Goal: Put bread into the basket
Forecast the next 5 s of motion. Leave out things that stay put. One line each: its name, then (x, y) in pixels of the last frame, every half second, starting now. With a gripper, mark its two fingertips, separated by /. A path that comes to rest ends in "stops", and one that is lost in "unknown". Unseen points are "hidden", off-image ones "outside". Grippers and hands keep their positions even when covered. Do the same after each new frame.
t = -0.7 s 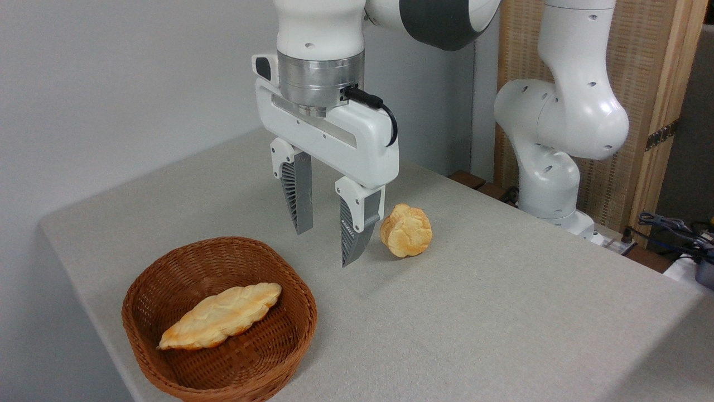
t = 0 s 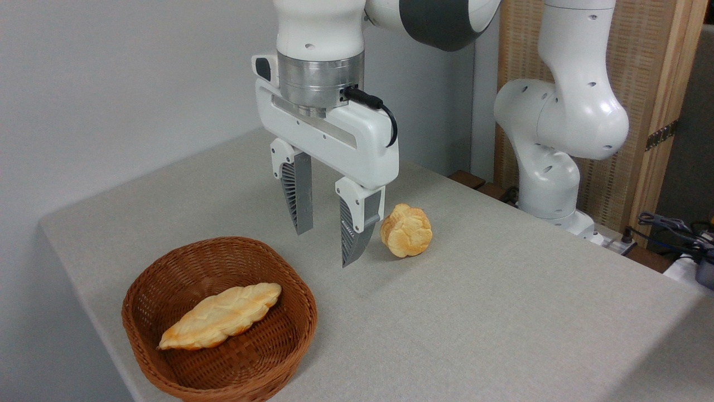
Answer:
round golden bread roll: (406, 230) (406, 230) (406, 230) (406, 230) (406, 230) (406, 230) (406, 230) (395, 231) (363, 233) (324, 250) (285, 266)
white gripper with gray fingers: (299, 233)/(344, 267) (314, 229)/(355, 261) (329, 224)/(367, 255) (345, 219)/(378, 249) (389, 210)/(404, 233) (409, 208)/(418, 240) (406, 215)/(413, 246) (395, 219)/(399, 237) (359, 220)/(365, 237) (316, 231)/(327, 253) (272, 241)/(289, 268)

